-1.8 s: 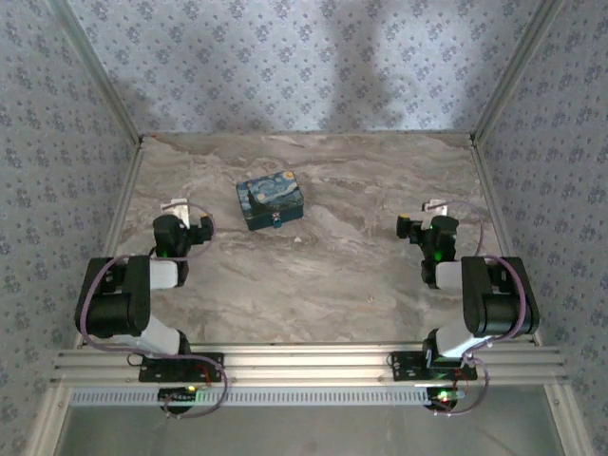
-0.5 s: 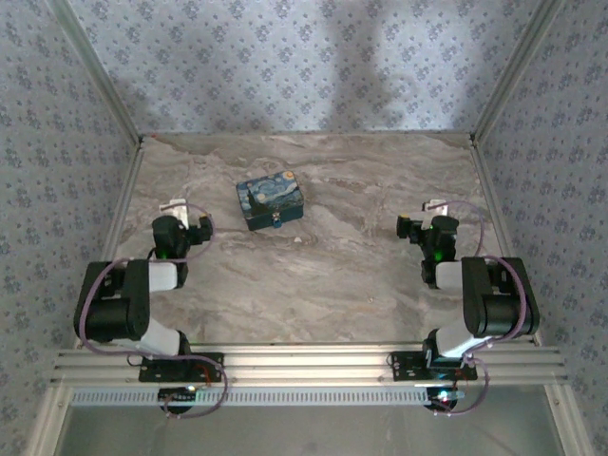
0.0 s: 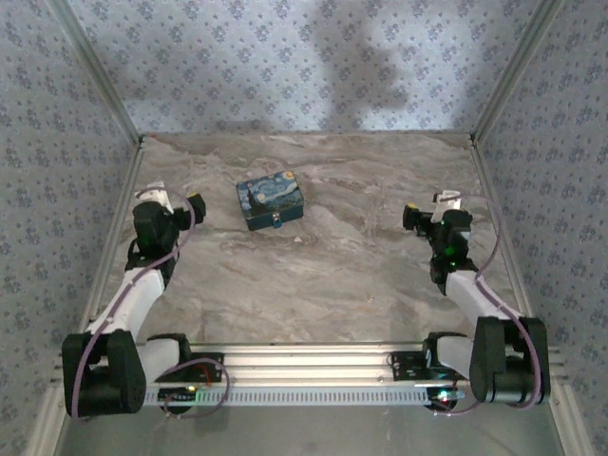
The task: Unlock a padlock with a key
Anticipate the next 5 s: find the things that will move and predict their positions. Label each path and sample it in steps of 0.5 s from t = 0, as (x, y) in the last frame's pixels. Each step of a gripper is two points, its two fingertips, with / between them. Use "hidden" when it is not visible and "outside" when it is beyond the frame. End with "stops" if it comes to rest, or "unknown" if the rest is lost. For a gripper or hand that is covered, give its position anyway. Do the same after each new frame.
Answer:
robot's left gripper: (162, 203)/(194, 194) (203, 215)/(226, 202) (231, 216)/(255, 205) stops
robot's right gripper: (415, 204)/(450, 207) (403, 210)/(434, 217) (369, 269)/(393, 270) (365, 293)/(381, 291) (366, 295)/(379, 293) (368, 295)/(375, 294) (368, 297)/(375, 296) (366, 298)/(374, 296) (366, 300)/(374, 299) (371, 299)/(372, 299) (366, 285)/(367, 285)

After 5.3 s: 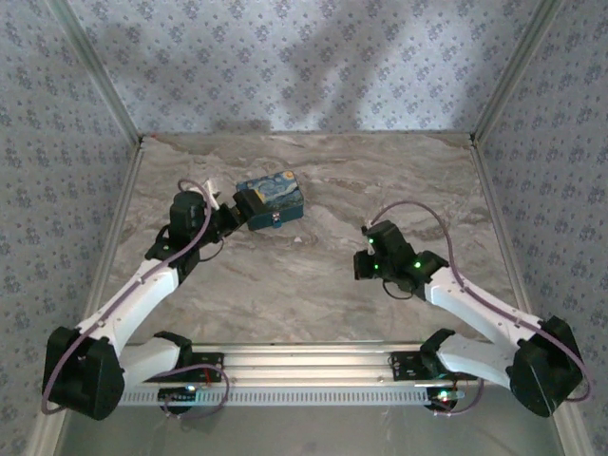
robot's left gripper: (244, 211)/(261, 195) (275, 206)/(282, 187) (297, 204)/(301, 184) (310, 211)/(310, 186) (311, 211)/(309, 187) (310, 210)/(308, 190) (308, 207)/(307, 193) (308, 205)/(307, 198) (307, 203)/(307, 202) (302, 202)/(302, 202) (300, 179)/(300, 179)
robot's right gripper: (358, 258)/(358, 258) (341, 208)/(342, 208) (325, 202)/(326, 202) (316, 195)/(316, 195) (307, 197)/(308, 197) (306, 201)/(306, 201) (306, 201)/(307, 201) (308, 202)/(308, 202) (308, 205)/(309, 204) (321, 207)/(329, 205) (325, 200)/(331, 198)

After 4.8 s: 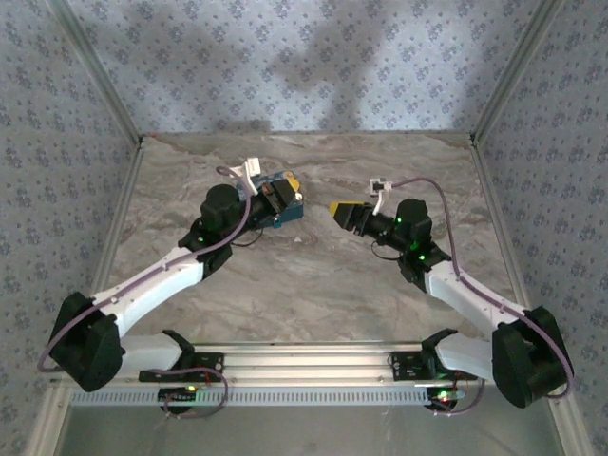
blue Starry Night tin box: (271, 199) (271, 199) (271, 199) (271, 199) (271, 199) (271, 199) (271, 199) (271, 199) (272, 200) (279, 201) (286, 201)
small silver key: (298, 196) (306, 199) (306, 198) (305, 197) (307, 197) (315, 199) hidden hidden hidden hidden hidden
robot's left gripper: (297, 181)/(297, 181) (306, 180)/(306, 180) (306, 180)/(306, 180) (305, 180)/(305, 180) (304, 180)/(304, 180) (294, 183)/(306, 184) (272, 176)/(298, 175) (284, 178)/(312, 178) (288, 182)/(316, 183) (292, 186)/(320, 188) (306, 194)/(334, 200)
robot's right gripper: (331, 203)/(340, 202) (313, 201)/(316, 198) (306, 196)/(308, 193) (306, 195)/(307, 194) (308, 194)/(308, 193) (320, 199)/(320, 199) (347, 217)/(348, 217) (366, 227)/(367, 227) (373, 230)/(373, 230) (377, 232)/(378, 232) (389, 233)/(390, 233)

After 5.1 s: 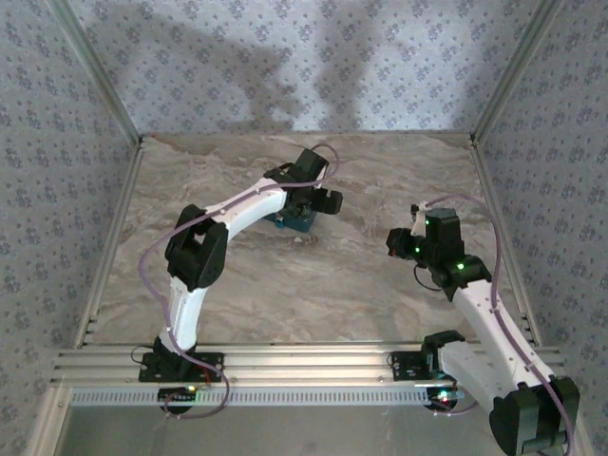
blue Starry Night tin box: (291, 202) (310, 206) (318, 203) stops
small metal padlock: (279, 221) (292, 225) (305, 223) (305, 223) (305, 223) (305, 223) (305, 223) hidden hidden hidden hidden
robot's left gripper: (309, 196)/(337, 203) (324, 207)/(353, 214) (339, 199)/(367, 206) (325, 177)/(355, 183) (272, 193)/(302, 198) (269, 213)/(297, 222) (280, 222)/(303, 227) (292, 216)/(310, 221) (296, 218)/(313, 222) (303, 220)/(317, 224) (308, 221)/(321, 225)
robot's right gripper: (390, 233)/(391, 233) (394, 234)/(395, 235) (394, 235)/(395, 235) (389, 235)/(389, 235) (362, 232)/(363, 232) (336, 215)/(337, 215) (327, 197)/(327, 197) stops

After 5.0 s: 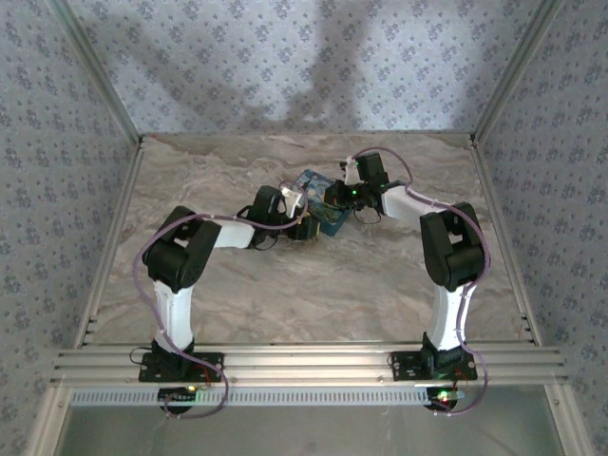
blue Starry Night tin box: (320, 202) (321, 202) (322, 201) (323, 200) (322, 199) (319, 203) (323, 210) (325, 216) (325, 217) stops
small silver key: hidden hidden hidden hidden hidden hidden (338, 232) (336, 255) stops
robot's left gripper: (307, 221)/(321, 225) (310, 221)/(321, 224) (310, 221)/(319, 222) (311, 220)/(320, 222) (312, 220)/(319, 221) (313, 225)/(318, 224) (319, 231)/(323, 229) (322, 238)/(326, 235) (325, 236)/(328, 234) (323, 240)/(327, 237) (324, 244)/(328, 241)
robot's right gripper: (324, 196)/(325, 196) (324, 196)/(325, 196) (324, 196)/(325, 196) (324, 196)/(324, 196) (323, 196)/(324, 197) (332, 203)/(333, 203) (342, 232)/(343, 232) (342, 257)/(342, 257) (338, 260)/(339, 259) (339, 255)/(340, 255) (338, 255)/(338, 254)

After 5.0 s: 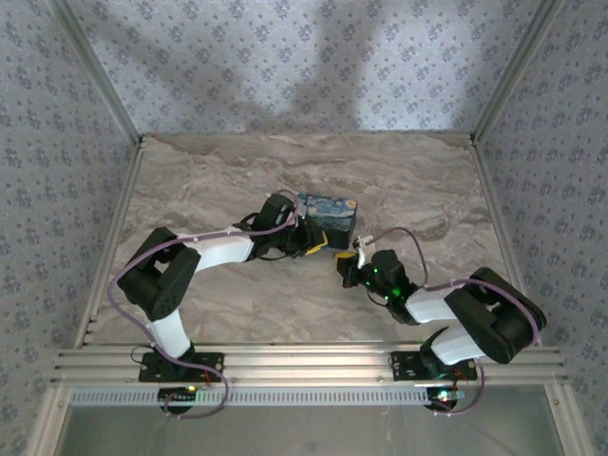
small silver key: (333, 252) (333, 250) (332, 249) (331, 249) (329, 247) (325, 245) (324, 242) (323, 243) (322, 245) (319, 246) (314, 246)
robot's left gripper: (324, 244)/(328, 241) (324, 244)/(328, 241) (324, 244)/(328, 241) (325, 244)/(329, 241) (324, 243)/(328, 240) (323, 242)/(328, 239) (323, 240)/(327, 237) (321, 242)/(327, 238) (319, 251)/(326, 245) (299, 241)/(308, 234) (298, 242)/(305, 233)
robot's right gripper: (338, 255)/(338, 254) (336, 252)/(336, 252) (335, 251)/(335, 251) (335, 250)/(335, 250) (333, 249)/(334, 249) (330, 247)/(331, 247) (328, 243)/(329, 243) (328, 244)/(328, 244) (327, 248)/(327, 248) (324, 250)/(325, 250) (319, 250)/(319, 250)

